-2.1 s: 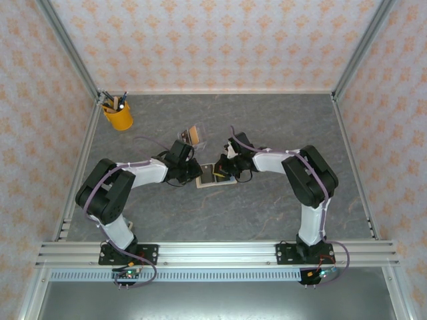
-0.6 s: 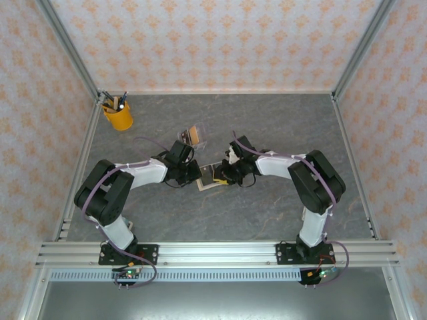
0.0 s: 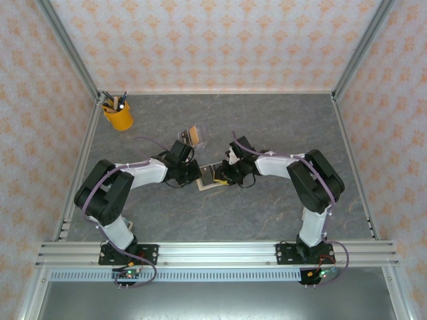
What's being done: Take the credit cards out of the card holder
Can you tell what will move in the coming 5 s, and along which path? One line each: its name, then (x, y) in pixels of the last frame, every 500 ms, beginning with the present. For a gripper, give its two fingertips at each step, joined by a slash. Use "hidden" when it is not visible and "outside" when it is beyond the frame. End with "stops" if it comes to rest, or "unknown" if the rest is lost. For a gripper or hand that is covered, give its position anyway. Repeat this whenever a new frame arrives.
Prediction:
black credit card: (207, 176) (206, 176) (206, 176) (207, 175) (213, 171) (215, 160) (215, 153) (209, 154) (195, 148) (186, 139) (187, 140)
robot's left gripper: (199, 177)/(200, 177) (199, 177)/(200, 176) (199, 176)/(199, 176) (196, 178)/(200, 176) (194, 178)/(199, 175) (198, 168)/(209, 159) (210, 156)/(216, 148) (212, 153)/(212, 153) (182, 146)/(182, 146) (183, 131)/(183, 131) (185, 134)/(186, 134)
robot's right gripper: (215, 180)/(218, 181) (213, 180)/(215, 181) (212, 179)/(214, 179) (215, 180)/(215, 180) (221, 175)/(221, 175) (228, 164)/(228, 164) (222, 157)/(222, 157) (222, 159)/(224, 160) (232, 155)/(247, 160) (241, 156)/(259, 160) (242, 159)/(260, 162)

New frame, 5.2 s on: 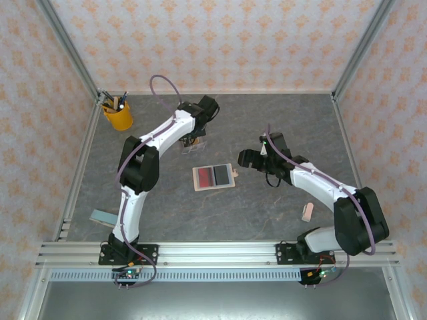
robot's left gripper: (186, 134)/(186, 134) (182, 136)/(188, 135) (176, 143)/(192, 139) (168, 168)/(190, 160) (152, 175)/(174, 164) (161, 172)/(182, 163) (179, 171)/(197, 163) (203, 170)/(210, 167) (209, 173)/(212, 172) stops
robot's right gripper: (242, 158)/(260, 162) (242, 159)/(260, 162) (240, 159)/(257, 163) (218, 164)/(233, 165) (213, 170)/(224, 170) (218, 170)/(230, 170) (220, 171)/(229, 171) stops

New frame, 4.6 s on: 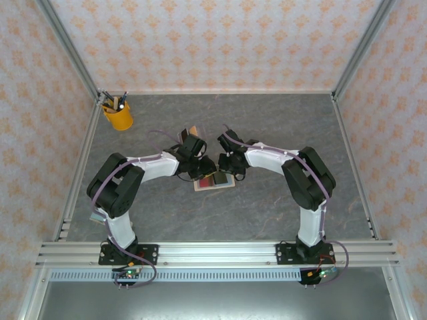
black credit card: (220, 175) (220, 175) (220, 175) (219, 175) (219, 175) (218, 175) (214, 175) (211, 176) (206, 176) (192, 169) (185, 146)
robot's left gripper: (212, 173)/(215, 171) (209, 174)/(212, 172) (211, 174)/(213, 172) (211, 174)/(213, 172) (209, 173)/(211, 172) (209, 174)/(212, 173) (211, 174)/(213, 172) (209, 173)/(209, 173) (198, 174)/(198, 174) (188, 168)/(188, 168) (179, 135)/(179, 135)
robot's right gripper: (223, 170)/(227, 171) (223, 170)/(226, 171) (223, 170)/(226, 171) (223, 170)/(226, 171) (223, 170)/(225, 171) (223, 171)/(225, 171) (223, 171)/(225, 171) (224, 171)/(226, 171) (222, 170)/(226, 171) (218, 160)/(228, 161) (218, 164)/(235, 165)

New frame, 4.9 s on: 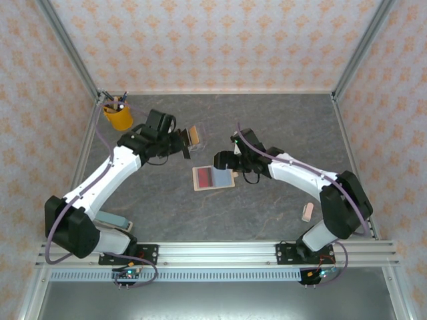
black credit card: (185, 148) (185, 138) stops
robot's left gripper: (180, 144)/(180, 144) (181, 124)/(181, 124) (183, 132)/(184, 131) (186, 133)/(187, 133) (175, 135)/(194, 130) (152, 160)/(175, 151) (154, 174)/(176, 164) (175, 174)/(189, 167) (192, 173)/(197, 171) (197, 172)/(200, 171) (197, 173)/(201, 172)
robot's right gripper: (217, 162)/(233, 164) (221, 164)/(241, 165) (222, 163)/(242, 164) (222, 163)/(242, 165) (223, 164)/(242, 165) (206, 168)/(224, 164) (208, 179)/(225, 173) (211, 177)/(223, 173) stops

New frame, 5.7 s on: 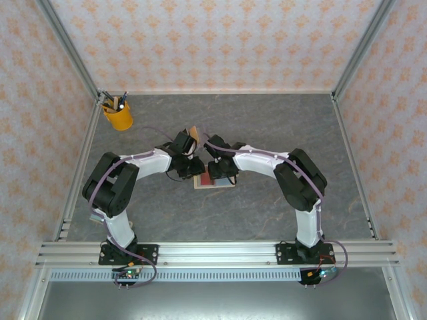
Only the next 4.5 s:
red credit card: (207, 176) (209, 177) (213, 177) (220, 178) stops
robot's left gripper: (200, 174)/(204, 172) (201, 175)/(204, 173) (206, 172)/(210, 170) (220, 176)/(225, 174) (214, 171)/(218, 169) (204, 172)/(206, 171) (199, 175)/(200, 175) (198, 175)/(199, 175) (198, 175)/(199, 175) (194, 178)/(197, 177)
robot's right gripper: (214, 175)/(224, 173) (215, 176)/(225, 175) (219, 169)/(230, 169) (235, 161)/(247, 164) (233, 163)/(241, 165) (217, 171)/(223, 172) (214, 173)/(219, 174) (213, 174)/(217, 175) (213, 174)/(215, 175) (218, 173)/(218, 173)

